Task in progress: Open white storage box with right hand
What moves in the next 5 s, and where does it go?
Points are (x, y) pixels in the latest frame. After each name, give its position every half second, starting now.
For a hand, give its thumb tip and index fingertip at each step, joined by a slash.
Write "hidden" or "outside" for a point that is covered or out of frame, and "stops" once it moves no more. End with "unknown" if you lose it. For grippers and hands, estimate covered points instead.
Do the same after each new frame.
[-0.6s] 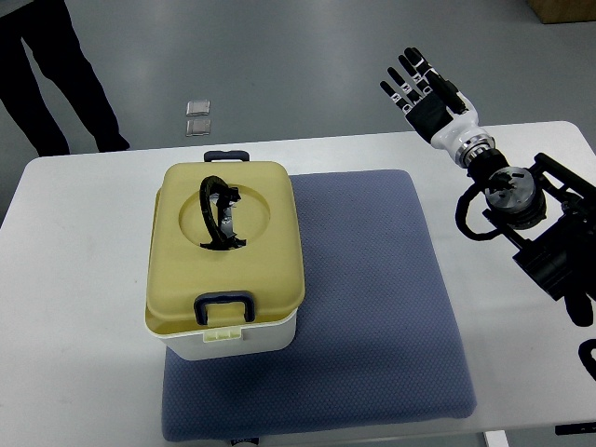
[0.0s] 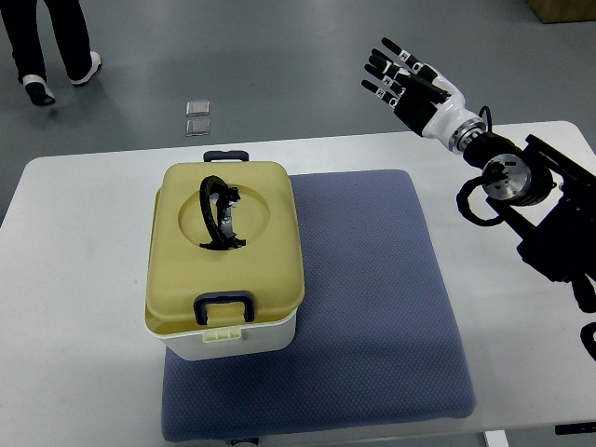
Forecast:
yellow box lid with black handle: (225, 242) (225, 242) (225, 242) (225, 242) (225, 242) (223, 241) (226, 225) (277, 166) (422, 192) (411, 221) (386, 235)
white and black five-fingered robot hand: (402, 77)/(385, 40) (345, 119)/(309, 75) (288, 160)/(233, 109) (240, 198)/(170, 142) (232, 214)/(164, 164) (227, 209)/(173, 179) (234, 185)/(195, 180) (300, 124)/(259, 113) (434, 157)/(401, 150) (426, 199)/(399, 192) (404, 212)/(375, 187)

